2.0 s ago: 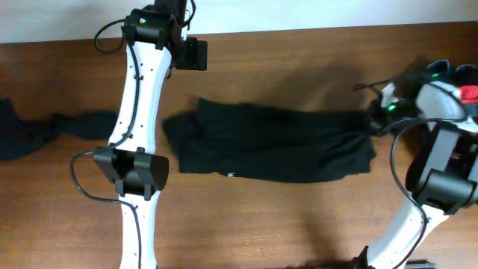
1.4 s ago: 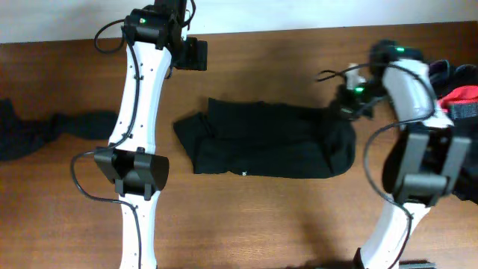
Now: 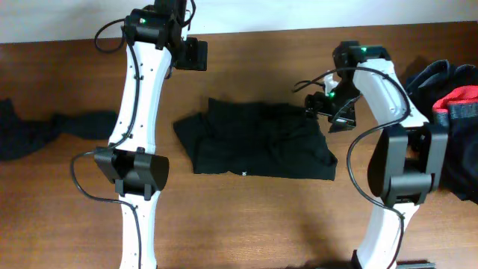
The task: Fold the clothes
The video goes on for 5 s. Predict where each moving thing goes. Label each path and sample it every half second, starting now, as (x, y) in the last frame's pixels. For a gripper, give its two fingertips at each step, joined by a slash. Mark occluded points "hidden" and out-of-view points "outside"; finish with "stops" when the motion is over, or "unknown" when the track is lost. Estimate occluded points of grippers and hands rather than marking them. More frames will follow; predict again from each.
black garment with small white logo: (255, 140) (255, 140) (255, 140) (254, 140) (254, 140) (254, 140) (255, 140) (256, 140) (252, 138) (241, 132) (230, 125)
robot's left gripper: (162, 60)/(200, 62) (162, 60)/(200, 62) (162, 60)/(200, 62) (161, 58)/(198, 60) (161, 58)/(198, 60) (146, 87)/(182, 80) (168, 126)/(197, 116) (182, 138)/(203, 131) (187, 131)/(187, 131) (168, 128)/(168, 128) (178, 96)/(178, 96)
robot's right gripper: (303, 125)/(330, 131) (312, 137)/(323, 140) (309, 143)/(309, 143) (265, 162)/(272, 161) (262, 154)/(282, 151) (272, 121)/(298, 121) (278, 110)/(307, 109) (279, 109)/(308, 109) (280, 110)/(310, 110) (292, 106)/(322, 108) (313, 106)/(313, 106)

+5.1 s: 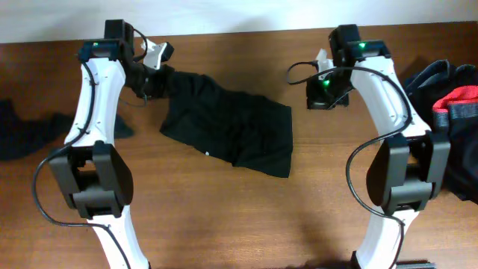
black garment with small white logo: (228, 124) (225, 123) (222, 122) (222, 122) (221, 121) (227, 123) (241, 129) (251, 133) (252, 133) (253, 133) (263, 134)
robot's left gripper: (182, 92)/(182, 92) (182, 92)/(182, 92) (172, 90)/(172, 90) (168, 88)/(168, 88) (168, 88)/(168, 88) (191, 88)/(191, 88) (240, 100)/(240, 100) (270, 110)/(270, 110) (273, 111)/(273, 111) (274, 112)/(274, 112) (273, 114)/(306, 126)
robot's right gripper: (309, 107)/(309, 107) (280, 131)/(280, 131) (284, 127)/(284, 127) (281, 125)/(281, 125) (280, 138)/(280, 138) (280, 138)/(280, 138) (280, 138)/(280, 138) (280, 138)/(280, 138) (287, 137)/(287, 137) (329, 107)/(329, 107) (339, 106)/(339, 106)

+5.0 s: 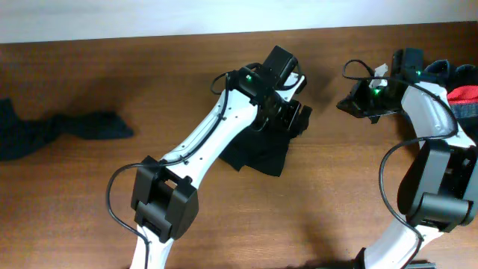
black garment with small white logo: (263, 134) (255, 131) (254, 131) (253, 131) (255, 133) (258, 137) stops
robot's left gripper: (273, 114)/(306, 126) (222, 81)/(256, 81) (165, 74)/(196, 63) (164, 74)/(196, 65) (164, 74)/(195, 66) (163, 75)/(195, 66) (160, 76)/(193, 68) (158, 76)/(191, 69) stops
robot's right gripper: (339, 106)/(339, 106) (331, 110)/(331, 110) (271, 123)/(285, 127) (255, 141)/(269, 135) (271, 146)/(271, 146) (286, 169)/(287, 169) (264, 141)/(296, 142) (267, 113)/(278, 113) (255, 130)/(275, 129) (273, 140)/(274, 140) (275, 146)/(288, 146)

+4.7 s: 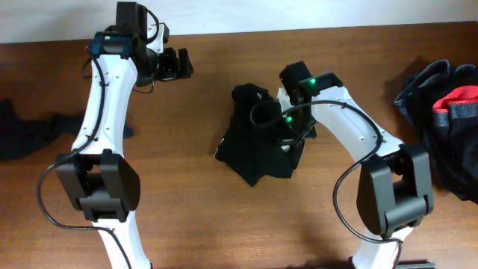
robot's left gripper: (158, 77)/(191, 70) (158, 85)/(191, 79) (184, 96)/(217, 100) (194, 98)/(226, 105) (196, 95)/(229, 103) (192, 93)/(226, 102) (192, 90)/(226, 98) (192, 90)/(226, 99) (197, 97)/(229, 104) stops
robot's right gripper: (281, 145)/(281, 145) (269, 138)/(289, 138) (267, 126)/(280, 123) (266, 127)/(275, 124) (264, 134)/(264, 134) (276, 145)/(277, 145) (270, 150)/(300, 149) (272, 122)/(304, 125) (292, 119)/(317, 133) (283, 135)/(304, 151) (283, 139)/(305, 154)

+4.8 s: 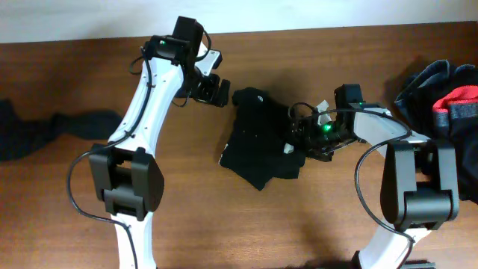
black garment with small white logo: (263, 140) (250, 138) (236, 136) (238, 131) (250, 123) (268, 105) (313, 78) (385, 62) (440, 69) (469, 85) (467, 88)
robot's left gripper: (194, 95)/(226, 102) (194, 95)/(226, 102) (194, 96)/(226, 103) (193, 95)/(225, 102) (173, 92)/(206, 95) (167, 90)/(200, 93) stops
robot's right gripper: (283, 139)/(304, 154) (277, 136)/(299, 149) (257, 144)/(262, 148) (257, 140)/(258, 140) (261, 122)/(262, 123) (270, 95)/(271, 95) (319, 53)/(319, 53) (398, 33)/(398, 33) outside outside outside

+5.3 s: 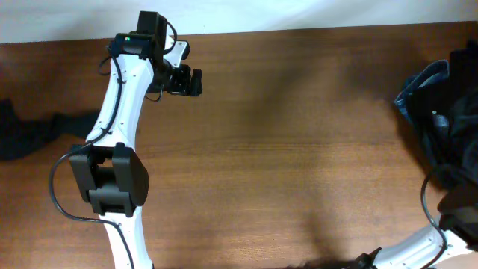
black garment with small white logo: (463, 101) (458, 132) (457, 137) (456, 145) stops

